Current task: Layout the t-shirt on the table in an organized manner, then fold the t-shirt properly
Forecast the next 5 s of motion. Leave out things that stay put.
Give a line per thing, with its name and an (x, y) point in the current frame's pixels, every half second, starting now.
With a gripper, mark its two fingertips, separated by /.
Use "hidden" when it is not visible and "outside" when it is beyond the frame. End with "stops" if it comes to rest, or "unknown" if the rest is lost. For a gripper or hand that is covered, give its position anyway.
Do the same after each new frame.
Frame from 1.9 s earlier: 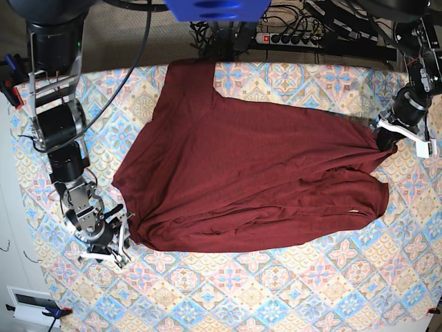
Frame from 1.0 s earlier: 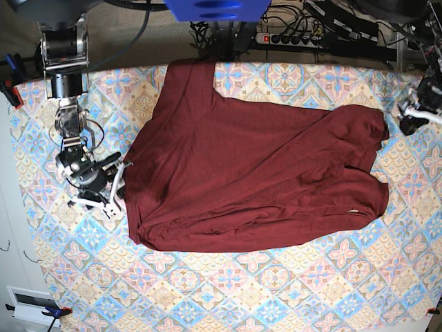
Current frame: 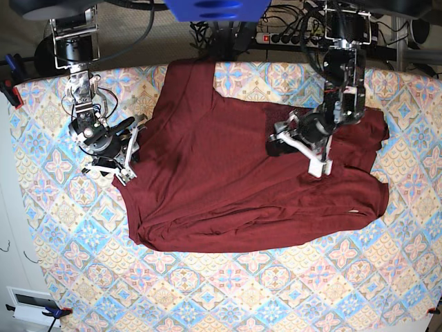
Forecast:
dark red long-sleeved t-shirt: (247, 169) (248, 169) (243, 174) (239, 176) (238, 176) (238, 176) (245, 180) (247, 180) (248, 180) (256, 184) (266, 189)
robot's left gripper: (283, 142)/(267, 144) (269, 154)/(253, 155) (270, 155)/(254, 156) (265, 150)/(249, 149) (262, 176)/(245, 173) (283, 204)/(266, 203) (308, 217)/(291, 216) (258, 157)/(241, 156) (210, 112)/(194, 110) (193, 113)/(178, 109) (174, 110)/(169, 107)
robot's right gripper: (131, 156)/(120, 164) (128, 168)/(125, 170) (119, 199)/(118, 200) (112, 225)/(105, 228) (101, 186)/(90, 191) (119, 132)/(108, 139) (123, 115)/(113, 123) (122, 108)/(112, 116) (109, 115)/(98, 122) (109, 115)/(98, 122) (108, 120)/(97, 127)

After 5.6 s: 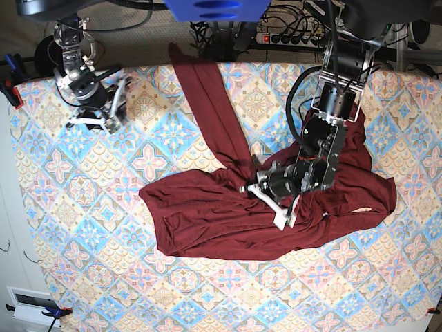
dark red long-sleeved t-shirt: (276, 195) (286, 198) (293, 201) (293, 201) (293, 201) (293, 201) (294, 201) (297, 201) (295, 206) stops
robot's left gripper: (236, 184)/(236, 184) (258, 224)/(257, 224) (275, 215)/(273, 215) (262, 173)/(248, 172) (259, 112)/(246, 109) (232, 95)/(220, 89) (253, 90)/(252, 90) (309, 100)/(309, 100) (319, 105)/(318, 105) (375, 120)/(375, 120) (386, 121)/(386, 121)
robot's right gripper: (118, 116)/(107, 123) (165, 106)/(158, 117) (183, 103)/(177, 115) (185, 105)/(180, 118) (172, 117)/(166, 128) (172, 117)/(166, 128) (162, 128)/(155, 139) (162, 127)/(155, 138) (174, 163)/(167, 174) (174, 189)/(166, 199) (194, 184)/(184, 197)

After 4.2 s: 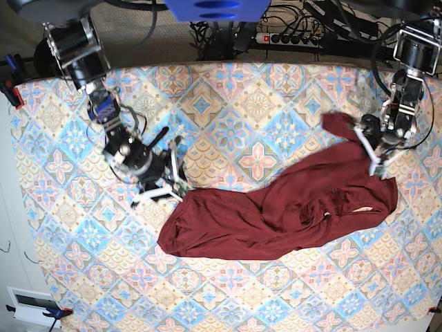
dark red long-sleeved t-shirt: (291, 210) (294, 208) (296, 205) (293, 204) (285, 194) (267, 173) (251, 166) (247, 165) (243, 165) stops
robot's left gripper: (380, 134)/(380, 134) (377, 114)/(376, 114) (393, 120)/(393, 120) (392, 127)/(391, 127) (381, 116)/(381, 116) (368, 100)/(368, 100) (373, 87)/(372, 87) (378, 95)/(378, 95) (370, 117)/(368, 117) (371, 143)/(364, 143) (372, 151)/(361, 152)
robot's right gripper: (176, 182)/(168, 192) (179, 195)/(171, 205) (191, 176)/(180, 191) (185, 187)/(184, 189) (141, 163)/(140, 165) (88, 141)/(87, 142) (70, 119)/(69, 120) (68, 118)/(64, 122) (54, 122)/(45, 128) (62, 147)/(52, 152) (62, 134)/(42, 144)

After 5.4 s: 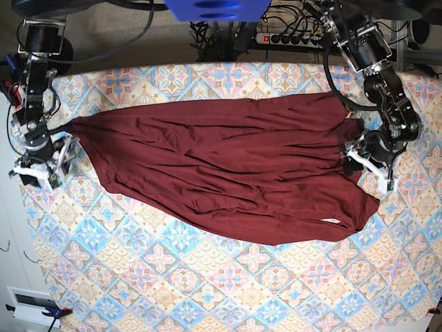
dark red long-sleeved t-shirt: (242, 165) (242, 165) (242, 165) (242, 165) (242, 165) (242, 165) (237, 166) (225, 169) (218, 171) stops
robot's left gripper: (368, 161)/(348, 164) (372, 178)/(352, 182) (371, 181)/(364, 182) (403, 199)/(396, 202) (394, 200)/(387, 203) (391, 190)/(384, 193) (390, 189)/(383, 192) (389, 186)/(381, 189) (380, 176)/(373, 178) (387, 178)/(368, 186) (333, 197)/(314, 201)
robot's right gripper: (59, 168)/(38, 178) (100, 187)/(79, 199) (149, 193)/(131, 209) (187, 175)/(174, 196) (186, 194)/(173, 215) (171, 203)/(157, 221) (168, 194)/(164, 199) (135, 221)/(134, 222) (114, 239)/(112, 239) (118, 219)/(105, 227) (124, 213)/(111, 221)

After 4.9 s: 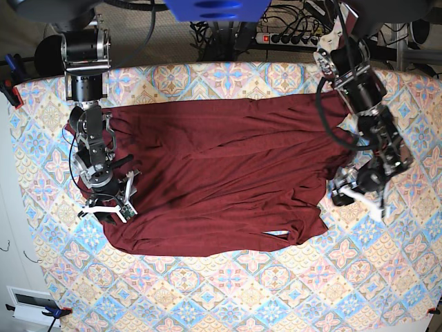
dark red long-sleeved t-shirt: (215, 172) (215, 172) (219, 173) (220, 174) (220, 174) (220, 174) (221, 174) (227, 176) (232, 181) stops
robot's left gripper: (348, 190)/(330, 196) (305, 197)/(291, 200) (344, 200)/(343, 200) (346, 213)/(346, 213) (367, 207)/(350, 216) (359, 176)/(340, 182) (332, 188)/(331, 188) (369, 218)/(368, 218) (379, 209)/(371, 214) (391, 169)/(378, 177) (386, 151)/(373, 159)
robot's right gripper: (123, 209)/(110, 218) (126, 206)/(113, 215) (127, 205)/(114, 214) (127, 204)/(114, 213) (124, 201)/(111, 210) (124, 200)/(111, 209) (124, 200)/(111, 209) (126, 188)/(113, 198) stops

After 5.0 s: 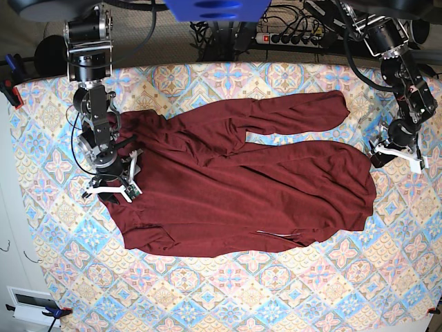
dark red long-sleeved t-shirt: (232, 181) (232, 181) (232, 181) (235, 178) (242, 171) (249, 167) stops
robot's left gripper: (386, 151)/(373, 159) (383, 144)/(371, 152) (352, 149)/(343, 152) (358, 131)/(357, 131) (375, 102)/(374, 102) (385, 105)/(384, 105) (387, 111)/(370, 115) (402, 130)/(386, 137) (405, 162)/(387, 169) (382, 201)/(365, 209) (330, 227)/(311, 229)
robot's right gripper: (126, 187)/(113, 196) (127, 174)/(115, 184) (127, 175)/(114, 184) (128, 181)/(115, 191) (127, 180)/(114, 190) (128, 173)/(115, 182) (127, 171)/(115, 181) (116, 172)/(103, 180) (115, 178)/(102, 186) (119, 178)/(106, 187) (129, 172)/(116, 182)

